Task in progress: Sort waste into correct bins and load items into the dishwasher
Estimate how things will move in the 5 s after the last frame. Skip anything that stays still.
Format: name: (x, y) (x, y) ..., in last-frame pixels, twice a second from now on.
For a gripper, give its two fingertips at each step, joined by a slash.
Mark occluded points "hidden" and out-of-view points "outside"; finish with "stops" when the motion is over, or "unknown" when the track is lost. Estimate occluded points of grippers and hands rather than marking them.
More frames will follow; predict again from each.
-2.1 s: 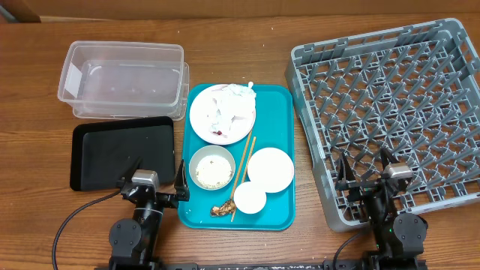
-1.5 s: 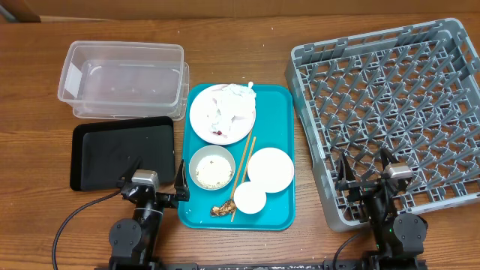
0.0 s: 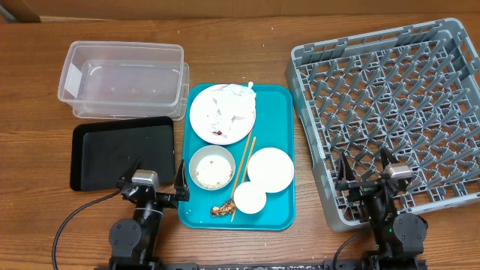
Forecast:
crumpled white napkin: (232, 107) (232, 107) (232, 107) (232, 107) (232, 107) (232, 107) (232, 107) (227, 100) (223, 93) hidden hidden
robot's left gripper: (143, 157)/(183, 161) (143, 157)/(182, 161) (141, 160)/(179, 161) (139, 147)/(179, 148) (145, 146)/(185, 144) (169, 108)/(203, 109) (209, 94)/(240, 98) (227, 114)/(227, 114) (203, 83)/(203, 83) (141, 68)/(156, 65) (179, 85)/(200, 83)
robot's right gripper: (342, 154)/(380, 149) (342, 154)/(380, 149) (342, 154)/(379, 151) (352, 152)/(392, 153) (356, 145)/(398, 150) (357, 149)/(400, 156) stops

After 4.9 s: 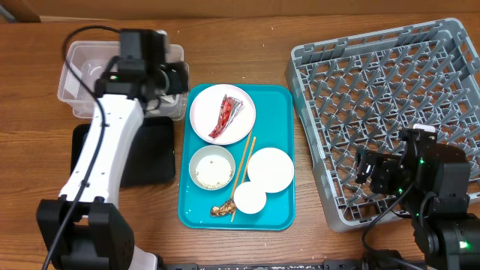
red foil wrapper: (226, 116) (226, 116) (221, 105) (191, 67) (143, 92) (143, 92) (143, 92) hidden (143, 92) stops
grey bowl: (212, 167) (212, 167) (212, 167) (212, 167) (212, 167) (212, 167) (212, 167) (212, 167) (212, 167) (207, 164) (196, 157)
white rice: (213, 171) (213, 171) (213, 171) (213, 171) (213, 171) (213, 171) (213, 171) (213, 171) (213, 171) (208, 168) (196, 160)
robot's left gripper: (166, 79)/(187, 76) (216, 113)/(237, 114) (222, 131)/(222, 131) (178, 73)/(178, 73) (140, 76)/(160, 71) (141, 82)/(162, 76) (147, 96)/(172, 90) (196, 127)/(224, 128) (221, 155)/(244, 159) (227, 169)/(231, 169) (228, 165)/(228, 165)

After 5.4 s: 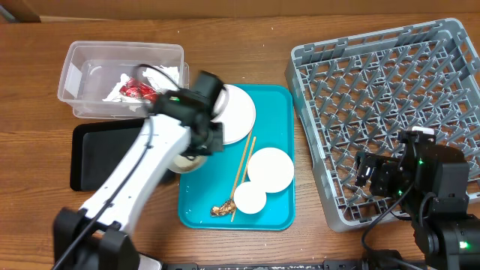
grey bowl: (186, 151) (148, 139) (141, 134) (135, 131) (135, 133) (134, 132) (133, 131) (143, 137) (182, 146) (211, 160) (215, 162)
white rice: (187, 154) (148, 147) (138, 156) (131, 160) stops
robot's left gripper: (207, 149)/(207, 149) (159, 131)/(159, 131) (142, 132)/(142, 132) (132, 128)/(132, 128) (131, 128)/(131, 128) (129, 124)/(129, 124) (128, 123)/(128, 123) (141, 134)/(141, 134) (192, 144)/(193, 144) (226, 167)/(226, 167) (216, 161)/(234, 166)

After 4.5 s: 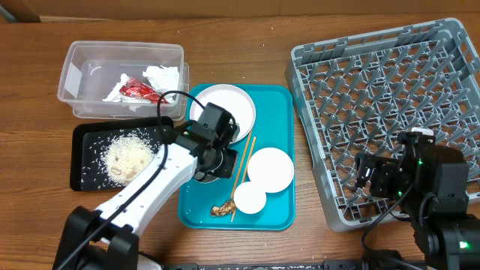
white cup: (250, 198) (250, 198) (250, 198) (248, 202) (250, 178) (261, 145) (276, 121) (290, 121) (296, 122) (298, 120) (299, 119)
robot's left gripper: (226, 167)/(226, 167) (216, 161)/(234, 166) (228, 171)/(245, 179) (236, 195)/(237, 195) (234, 190)/(234, 190) (244, 118)/(244, 118) (261, 117)/(261, 117) (279, 123)/(279, 123) (284, 124)/(284, 124) (287, 120)/(287, 120) (289, 122)/(289, 122)
robot's right gripper: (357, 157)/(400, 164) (357, 157)/(400, 164) (357, 157)/(399, 164) (357, 157)/(399, 164) (361, 154)/(404, 162) (323, 131)/(352, 136) (299, 132)/(305, 128) (299, 131)/(303, 125) stops

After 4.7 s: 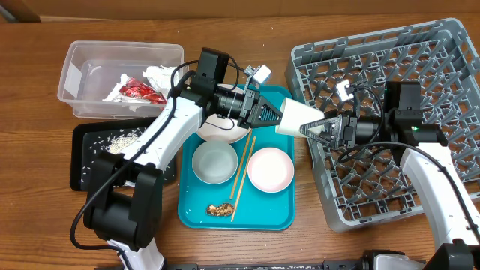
white cup: (299, 119) (299, 119) (300, 121) (320, 117) (395, 107) (448, 134) (453, 156) stops
robot's left gripper: (287, 120)/(287, 120) (289, 122)/(289, 122) (286, 124)/(290, 120) (239, 132)/(253, 127) (190, 125)/(209, 122) (187, 125)/(206, 123) stops
robot's right gripper: (301, 130)/(302, 125) (301, 129)/(302, 124) (301, 130)/(302, 125) (307, 136)/(318, 138) (392, 102)/(415, 115) (461, 139)/outside (448, 148)/(466, 169) (442, 140)/(464, 169) (450, 153)/(451, 154) (454, 161)/(454, 161) (454, 162)/(454, 162)

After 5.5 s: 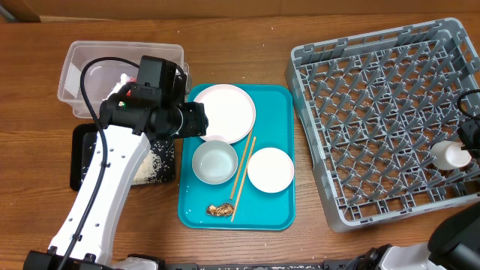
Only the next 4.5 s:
small pale pink bowl: (270, 170) (270, 170) (270, 170) (270, 170) (270, 170) (270, 170) (270, 170) (273, 163) (277, 154) (334, 99)
robot's left gripper: (185, 126)/(207, 123) (185, 126)/(207, 123) (185, 126)/(207, 123) (184, 126)/(208, 123) (177, 132)/(203, 128) (169, 135)/(197, 130) stops
robot's right gripper: (467, 144)/(468, 147) (460, 158)/(460, 158) (463, 153)/(463, 154) (460, 152)/(461, 152) (409, 105)/(417, 112) (309, 130)/(321, 131) (289, 160)/(301, 160) (294, 171)/(299, 171) (297, 172)/(297, 172) (358, 102)/(358, 102)

